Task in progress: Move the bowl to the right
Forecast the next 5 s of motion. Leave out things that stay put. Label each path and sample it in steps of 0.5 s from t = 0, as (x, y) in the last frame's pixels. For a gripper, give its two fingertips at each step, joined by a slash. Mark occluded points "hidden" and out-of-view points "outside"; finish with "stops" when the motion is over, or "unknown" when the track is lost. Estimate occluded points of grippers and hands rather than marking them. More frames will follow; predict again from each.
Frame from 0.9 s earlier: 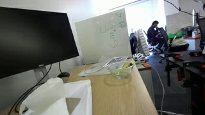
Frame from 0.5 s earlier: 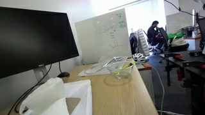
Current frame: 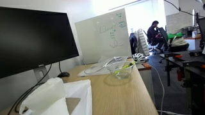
clear glass bowl: (121, 70) (121, 70) (121, 70) (121, 70) (121, 70) (121, 70) (121, 70) (121, 70) (120, 70) (113, 74) (110, 81)
yellow highlighter: (125, 68) (125, 68) (125, 68) (125, 68) (125, 68) (125, 68) (125, 68) (125, 68) (124, 68) (118, 70) (116, 77)
gripper: outside (135, 27)/(134, 26) (134, 38)/(131, 43) (133, 46)/(131, 53) (130, 56)/(129, 66) (124, 63)/(123, 75) (120, 69)/(120, 78) (120, 73)/(120, 75) (119, 74)/(119, 76) (110, 77)/(109, 79) (106, 88)/(106, 90)

